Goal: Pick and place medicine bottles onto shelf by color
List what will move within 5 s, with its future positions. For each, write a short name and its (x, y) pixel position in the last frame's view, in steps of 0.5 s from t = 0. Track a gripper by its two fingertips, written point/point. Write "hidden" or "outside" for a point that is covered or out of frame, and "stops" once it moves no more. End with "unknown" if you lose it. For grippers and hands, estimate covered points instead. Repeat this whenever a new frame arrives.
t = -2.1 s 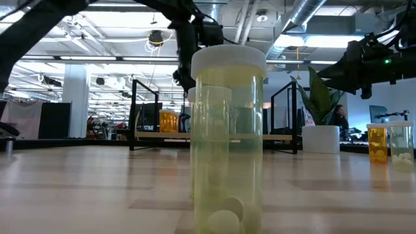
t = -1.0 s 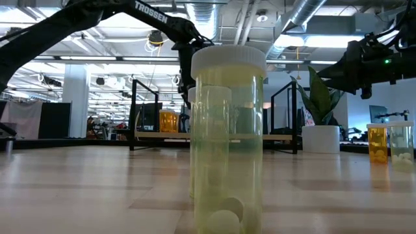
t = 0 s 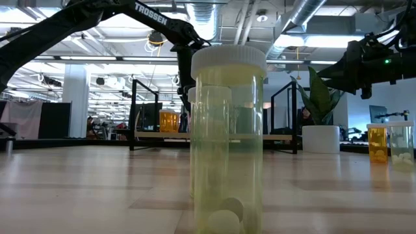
robot's left gripper: (192, 116)/(193, 116) (193, 116)/(194, 116) (193, 120)/(194, 120) (194, 120)/(195, 121) (195, 120)/(196, 121) (195, 118)/(198, 119) (199, 94)/(203, 92) (186, 74)/(191, 71) (166, 79)/(176, 72) (169, 105)/(187, 94) (193, 124)/(214, 116)

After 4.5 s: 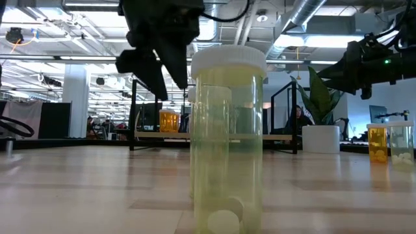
pink pill bottle: hidden hidden hidden (197, 137) (194, 114) hidden hidden hidden (194, 119) (194, 121) (194, 123)
robot's left gripper: (169, 105)/(187, 94) (193, 124)/(214, 116) (194, 135)/(210, 131) (199, 135)/(206, 133) (192, 111)/(199, 109) (196, 97)/(201, 95) (201, 103)/(207, 102) (195, 110)/(200, 110) (191, 114)/(197, 115) (190, 114)/(196, 115) (191, 118)/(197, 119)

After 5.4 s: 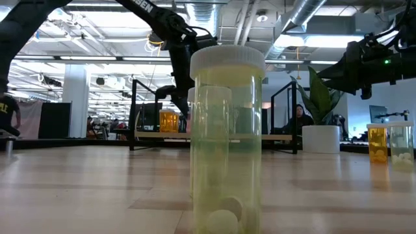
robot's left gripper: (190, 119)/(197, 119) (189, 119)/(196, 119) (189, 119)/(196, 119) (190, 119)/(197, 119) (191, 113)/(201, 114) (192, 94)/(202, 94) (220, 67)/(229, 64) (217, 57)/(226, 52) (209, 81)/(223, 74) (218, 113)/(233, 108) (216, 130)/(232, 129)

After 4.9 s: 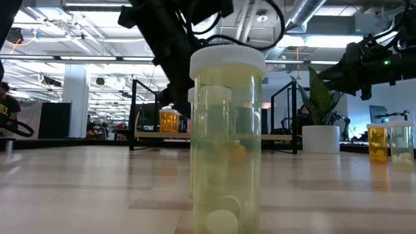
orange pill bottle: (229, 151) (227, 155) (227, 155) (227, 155) (227, 155) hidden (147, 140) (88, 124) (66, 124) (28, 131) (14, 135)
robot's left gripper: (217, 129)/(232, 128) (226, 121)/(229, 119) (231, 125)/(223, 129) (228, 155)/(219, 163) (223, 164)/(216, 170) (195, 153)/(188, 157) (131, 136)/(124, 138) (76, 117)/(69, 118) (51, 117)/(47, 117) (8, 124)/(3, 122) (9, 128)/(4, 126)

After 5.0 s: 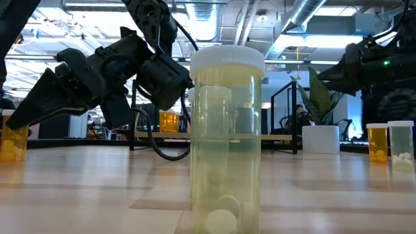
orange pill bottle: (14, 135) (14, 135) (14, 135) (14, 135) (14, 135) (14, 135) (16, 136) (30, 134) (75, 120) (135, 106) (160, 107)
robot's left gripper: (9, 128)/(4, 126) (15, 130)/(11, 129) (60, 127)/(54, 123) (62, 86)/(59, 84) (41, 105)/(27, 102) (31, 104)/(6, 100) (24, 130)/outside (28, 131)/(15, 131) (79, 117)/(71, 115) (135, 99)/(132, 96) (182, 102)/(180, 101)

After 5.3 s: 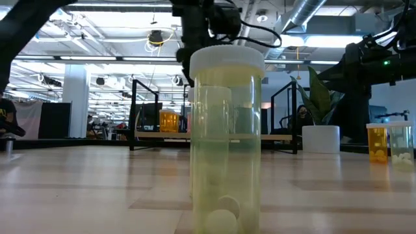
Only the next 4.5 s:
robot's left gripper: (202, 102)/(200, 102) (215, 108)/(214, 108) (210, 112)/(209, 112) (213, 111)/(212, 112) (211, 116)/(210, 118) (210, 119)/(208, 120) stops

